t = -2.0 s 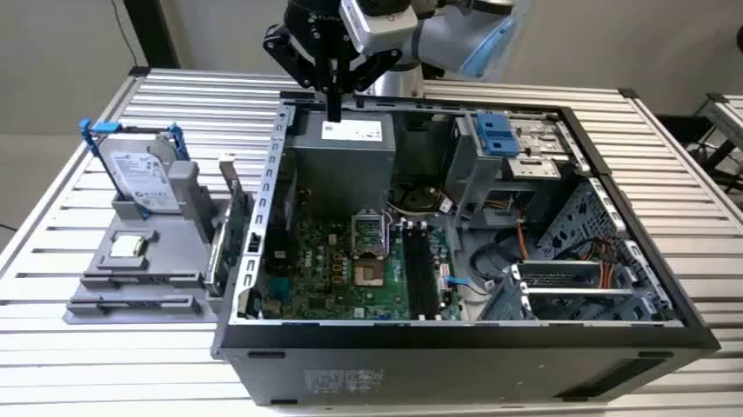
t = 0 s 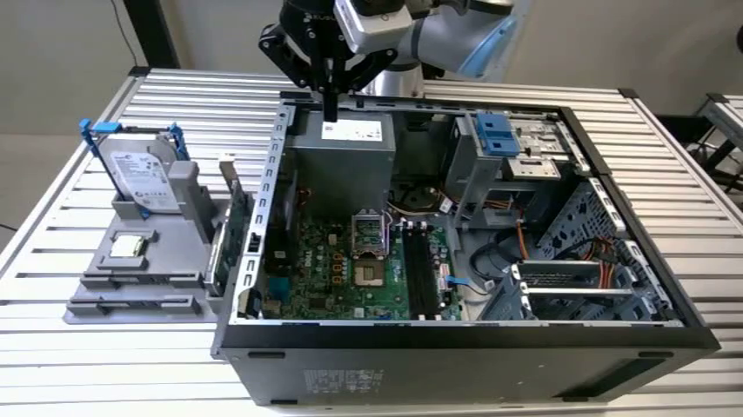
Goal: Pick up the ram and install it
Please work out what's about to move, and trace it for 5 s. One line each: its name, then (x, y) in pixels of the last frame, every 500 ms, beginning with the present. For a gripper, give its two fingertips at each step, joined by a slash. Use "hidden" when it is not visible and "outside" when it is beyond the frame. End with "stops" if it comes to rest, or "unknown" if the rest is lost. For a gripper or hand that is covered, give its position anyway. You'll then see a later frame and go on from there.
gripper: (333, 117)/(333, 117) (328, 116)/(328, 116) (322, 116)/(322, 116) (314, 116)/(314, 116) (306, 116)/(306, 116) (298, 116)/(298, 116) (292, 115)/(292, 115) (284, 115)/(284, 115) (275, 115)/(275, 115) (266, 114)/(266, 114) (259, 114)/(259, 114)

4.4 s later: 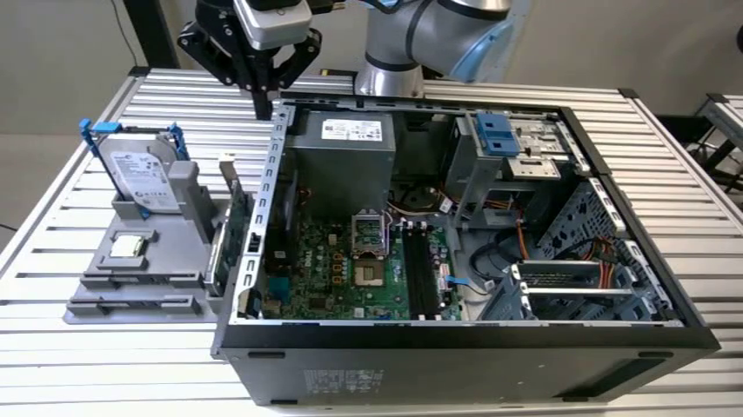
gripper: (268, 115)/(268, 115) (260, 114)/(260, 114) (256, 114)/(256, 114) (249, 114)/(249, 114) (240, 114)/(240, 114) (230, 113)/(230, 113) (218, 113)/(218, 113) (206, 112)/(206, 112) (193, 112)/(193, 112) (181, 111)/(181, 111) (169, 111)/(169, 111)

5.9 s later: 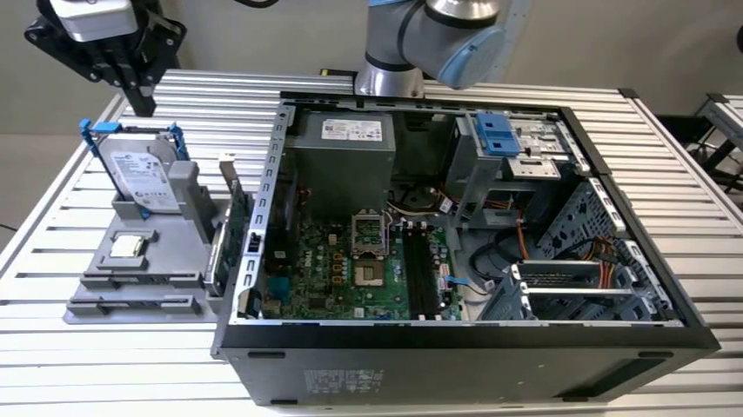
gripper: (149, 110)/(149, 110) (139, 110)/(139, 110) (129, 110)/(129, 110) (120, 109)/(120, 109) (110, 109)/(110, 109) (101, 109)/(101, 109) (93, 108)/(93, 108) (90, 108)/(90, 108) (89, 109)/(89, 109) (87, 113)/(87, 113) (83, 119)/(83, 119)

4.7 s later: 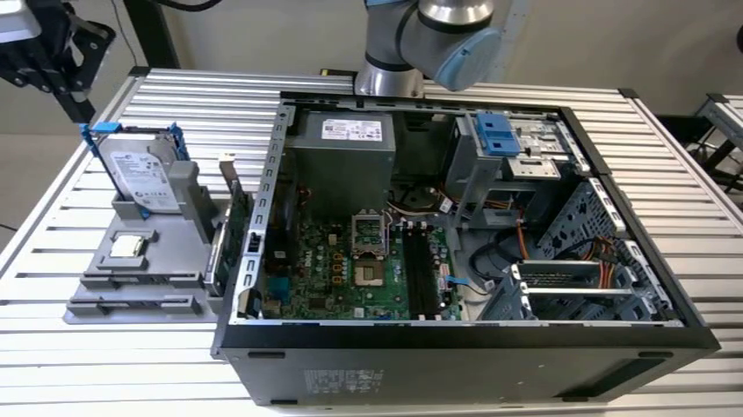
gripper: (85, 115)/(85, 115) (80, 122)/(80, 122) (74, 130)/(74, 130) (68, 139)/(68, 139) (62, 147)/(62, 147) (55, 157)/(55, 157) (48, 167)/(48, 167) (41, 177)/(41, 177) stops

